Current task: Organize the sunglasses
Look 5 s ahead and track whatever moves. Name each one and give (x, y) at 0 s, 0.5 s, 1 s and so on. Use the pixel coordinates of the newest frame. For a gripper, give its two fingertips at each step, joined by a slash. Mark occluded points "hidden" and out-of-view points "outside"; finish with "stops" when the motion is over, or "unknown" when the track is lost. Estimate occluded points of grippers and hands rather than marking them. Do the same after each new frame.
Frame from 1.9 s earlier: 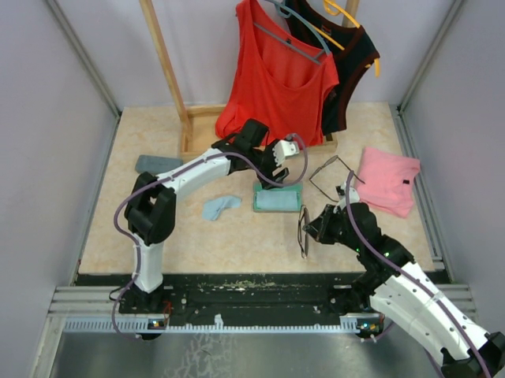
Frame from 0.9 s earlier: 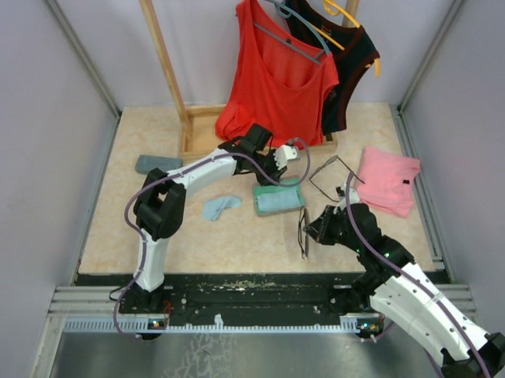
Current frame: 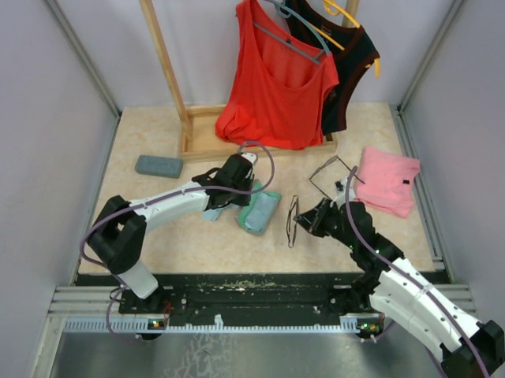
folded dark sunglasses: (293, 221) (279, 218) (263, 212) (256, 206) (255, 206) (256, 210) (262, 210) stops
robot's right gripper: (295, 216)/(296, 216) (282, 213)/(282, 213) (268, 207)/(268, 207) (259, 200)/(259, 200) (258, 199)/(258, 199) (260, 204)/(261, 204) (266, 204)/(269, 205) (272, 209)/(274, 210) (270, 205)/(271, 205) (270, 206)/(271, 207) (275, 205)/(277, 205)

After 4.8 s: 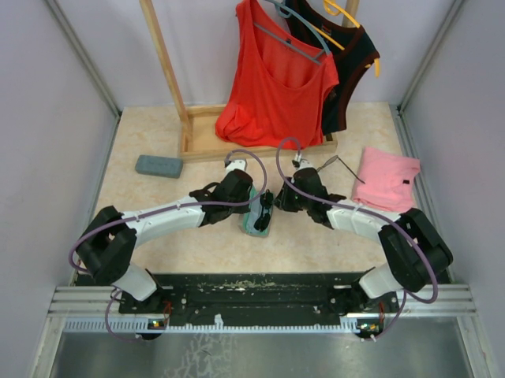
robot's right gripper: (273, 202)/(275, 202) (273, 209)/(275, 209) (272, 210)/(274, 210) (269, 206)/(270, 206) (268, 207)/(269, 207) (271, 207)/(273, 208) (270, 208)/(271, 209) (269, 208)/(270, 208) (267, 209)/(269, 209) stops

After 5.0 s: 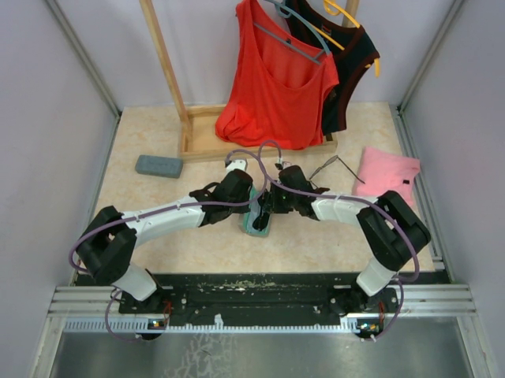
robot's left gripper: (243, 202)/(248, 202) (242, 202)/(249, 202) (242, 202)/(250, 203) (243, 202)/(251, 203) (244, 202)/(252, 203) (244, 202)/(252, 203) (244, 202)/(252, 203) (244, 202)/(252, 203) (243, 202)/(252, 203) (242, 200)/(256, 201) (228, 191)/(239, 191)
robot's right gripper: (264, 209)/(265, 209) (270, 205)/(274, 205) (271, 209)/(276, 209) (269, 209)/(273, 208) (268, 209)/(272, 209) (268, 210)/(271, 210) (265, 209)/(270, 208) (264, 209)/(269, 208) (264, 207)/(269, 206) (275, 209)/(278, 209) (272, 211)/(274, 211)

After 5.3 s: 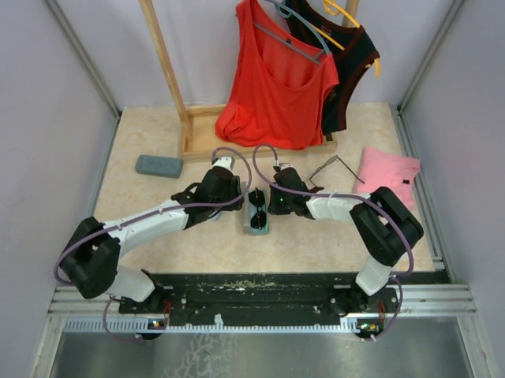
robot's left gripper: (233, 198)/(243, 199) (241, 198)/(247, 199) (251, 197)/(252, 197) (255, 202)/(256, 202) (248, 203)/(251, 204) (238, 202)/(242, 202) (235, 238)/(238, 238) (241, 235)/(244, 235) (237, 233)/(239, 233) (247, 239)/(249, 240) (244, 235)/(247, 235)
robot's right gripper: (268, 210)/(271, 210) (268, 210)/(270, 210) (267, 210)/(269, 210) (265, 210)/(268, 210) (271, 210)/(274, 210) (274, 193)/(279, 193) (259, 181)/(263, 180) (267, 196)/(271, 195) (275, 196)/(279, 195) (261, 179)/(265, 178) (263, 186)/(268, 185)

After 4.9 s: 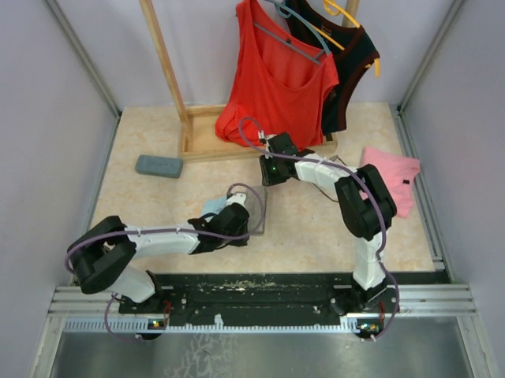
grey glasses case with green lining: (253, 210) (258, 215) (257, 225) stops
robot's left gripper: (245, 235)/(248, 236) (236, 233)/(238, 233) (228, 217)/(231, 217) (228, 214)/(231, 215) (229, 217)/(232, 218) (230, 219)/(233, 219) (230, 220)/(233, 220) (227, 217)/(232, 218) (226, 220)/(231, 221) (226, 223)/(231, 223) (226, 217)/(234, 217)
robot's right gripper: (262, 186)/(266, 184) (275, 194)/(280, 193) (284, 230)/(289, 229) (292, 226)/(296, 226) (284, 229)/(288, 229) (283, 229)/(286, 230) (294, 224)/(298, 225) (278, 220)/(299, 221) (273, 228)/(287, 229) stops

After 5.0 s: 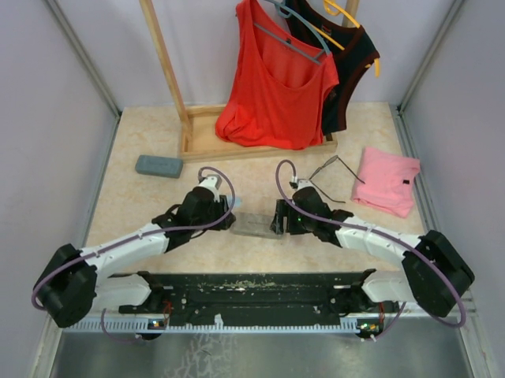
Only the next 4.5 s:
grey glasses case with green lining: (257, 225) (258, 225) (259, 224) (260, 224) (261, 224) (261, 224) (261, 224) (260, 224) (258, 223) (259, 215)
robot's left gripper: (227, 217)/(235, 218) (236, 226)/(239, 226) (237, 220)/(242, 221) (227, 209)/(236, 210) (239, 243)/(240, 243) (238, 236)/(241, 237) (220, 209)/(236, 210) (233, 226)/(246, 228) stops
robot's right gripper: (271, 227)/(289, 226) (272, 232)/(285, 231) (274, 232)/(284, 231) (280, 218)/(293, 218) (280, 211)/(286, 211) (275, 208)/(288, 206) (279, 232)/(297, 232) (271, 231)/(281, 232) (273, 232)/(281, 232) (273, 214)/(283, 214)

